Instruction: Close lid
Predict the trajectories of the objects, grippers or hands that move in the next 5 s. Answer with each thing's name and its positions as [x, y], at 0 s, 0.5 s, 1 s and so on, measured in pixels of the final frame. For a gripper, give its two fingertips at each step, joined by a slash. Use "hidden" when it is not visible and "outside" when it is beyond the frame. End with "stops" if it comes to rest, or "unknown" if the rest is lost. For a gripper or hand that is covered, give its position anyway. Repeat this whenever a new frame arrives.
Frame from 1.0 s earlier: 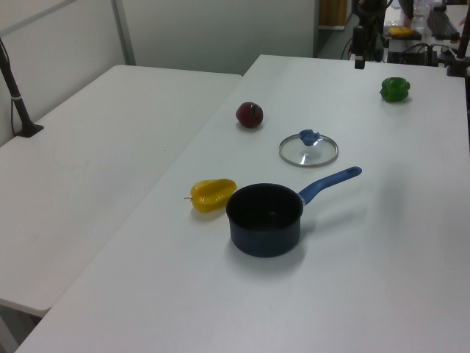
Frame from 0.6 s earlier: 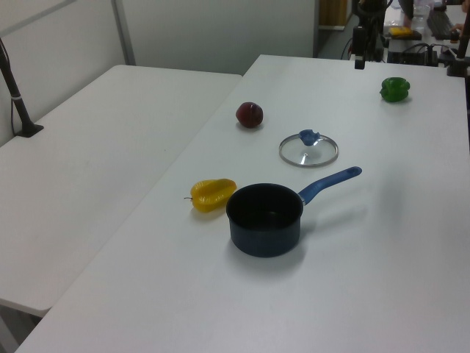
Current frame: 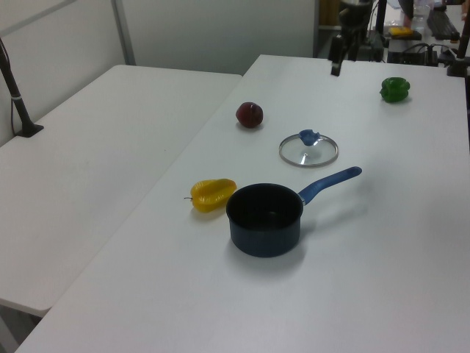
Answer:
glass lid with blue knob: [308, 149] [308, 149] [308, 149] [308, 149] [308, 149] [308, 149] [309, 148] [308, 141] [302, 133] [287, 149] [279, 179]
gripper: [351, 63]/[335, 76] [332, 101]/[312, 112] [323, 124]/[303, 135] [319, 132]/[301, 143] [318, 132]/[299, 143] [319, 132]/[301, 143] [317, 135]/[303, 144] [316, 131]/[303, 138] [312, 116]/[298, 125] [290, 132]/[279, 143] [280, 162]/[271, 176]

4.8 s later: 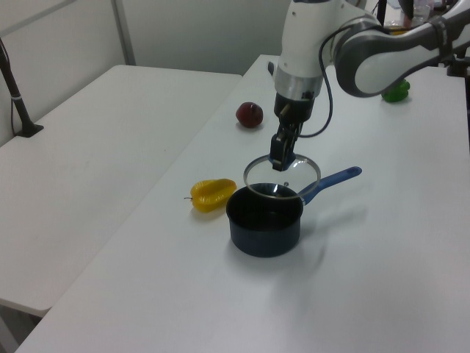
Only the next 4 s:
glass lid with blue knob: [282, 175] [271, 189] [265, 201] [265, 205] stops
gripper: [286, 156]/[277, 170] [270, 172]/[261, 186] [269, 181]/[260, 196] [269, 186]/[261, 201] [269, 186]/[261, 200] [269, 185]/[260, 201] [269, 146]/[254, 166] [321, 76]/[310, 93] [365, 45]/[354, 61]

